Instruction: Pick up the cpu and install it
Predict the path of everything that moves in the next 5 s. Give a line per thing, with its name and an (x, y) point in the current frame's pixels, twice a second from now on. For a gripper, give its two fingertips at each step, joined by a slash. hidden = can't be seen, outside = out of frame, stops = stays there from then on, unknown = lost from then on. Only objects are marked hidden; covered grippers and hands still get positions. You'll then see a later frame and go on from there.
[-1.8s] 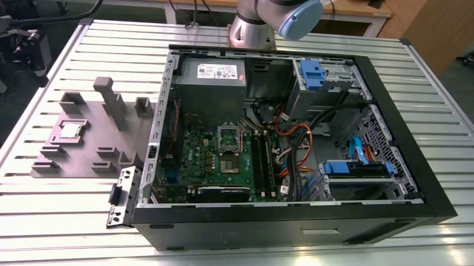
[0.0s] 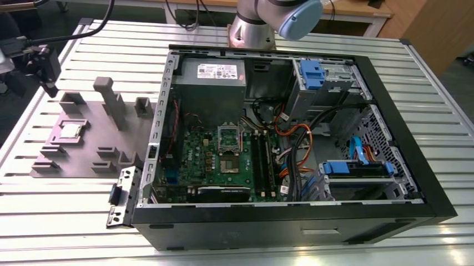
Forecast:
gripper: (58, 99)/(29, 99) (58, 100)/(29, 99) (58, 100)/(29, 99) (58, 100)/(30, 100) (61, 103)/(32, 103) (65, 106)/(37, 106) (68, 109)/(41, 109) (71, 112)/(44, 113) stops

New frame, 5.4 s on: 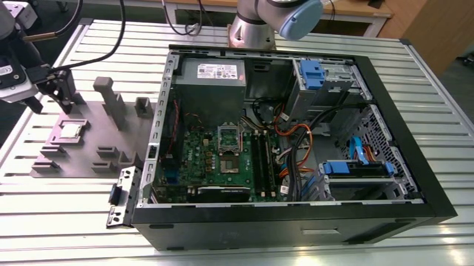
gripper: (72, 115)/(46, 115) (75, 118)/(49, 118) (79, 121)/(53, 121) (81, 123)/(55, 124) (81, 124)/(56, 124) (81, 124)/(56, 124) (82, 124)/(56, 125) (83, 126)/(58, 126) (84, 128)/(60, 128) (86, 130)/(61, 129) (87, 131)/(63, 131)

